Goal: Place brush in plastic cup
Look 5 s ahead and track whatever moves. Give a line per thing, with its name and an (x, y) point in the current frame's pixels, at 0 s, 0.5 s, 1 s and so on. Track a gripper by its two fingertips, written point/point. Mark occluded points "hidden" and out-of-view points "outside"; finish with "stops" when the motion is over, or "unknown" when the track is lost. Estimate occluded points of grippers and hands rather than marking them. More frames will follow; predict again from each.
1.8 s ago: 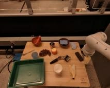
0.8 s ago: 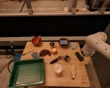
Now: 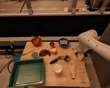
robot's right gripper: (78, 61)/(75, 49) (74, 60)/(71, 48) (68, 60)/(66, 48) (66, 59)/(64, 48) (64, 59)/(62, 48) (62, 60)/(59, 49) (60, 60)/(57, 49) (58, 60)/(55, 50) (57, 60)/(54, 50) (56, 61)/(53, 50) (57, 62)/(55, 51)

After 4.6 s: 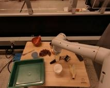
black-handled metal utensil: (60, 59) (60, 59) (60, 60) (60, 60) (60, 60) (60, 60) (60, 60) (59, 60) (57, 59) (55, 58) (54, 57)
robot's right gripper: (56, 61)/(53, 50) (59, 62)/(56, 52) (61, 63)/(59, 53) (59, 63)/(57, 53) (59, 63)/(57, 53) (60, 63)/(58, 54) (59, 61)/(58, 56) (59, 58)/(59, 57) (59, 56)/(59, 56) (58, 54)/(58, 53) (57, 52)/(56, 51)

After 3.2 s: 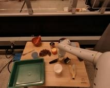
black-handled metal utensil: (60, 60) (58, 59) (57, 58) (55, 57) (53, 56) (51, 55) (49, 54) (47, 53) (45, 52) (43, 51) (42, 50)
robot's right gripper: (59, 60)/(58, 57) (59, 57)/(59, 56) (59, 55)/(58, 54) (58, 53)/(57, 52) (56, 51)/(56, 50) (54, 50)/(54, 49) (50, 49)/(50, 48) (48, 49)/(47, 48) (46, 48)/(45, 48) (43, 48)/(42, 48) (40, 49)/(40, 48)

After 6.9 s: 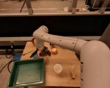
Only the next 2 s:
black-handled metal utensil: (39, 51) (36, 51) (35, 51) (34, 51) (33, 50)
robot's right gripper: (37, 49)/(37, 49) (34, 50)/(34, 49) (33, 49)/(33, 49) (32, 49)/(31, 49) (31, 49)/(30, 49)

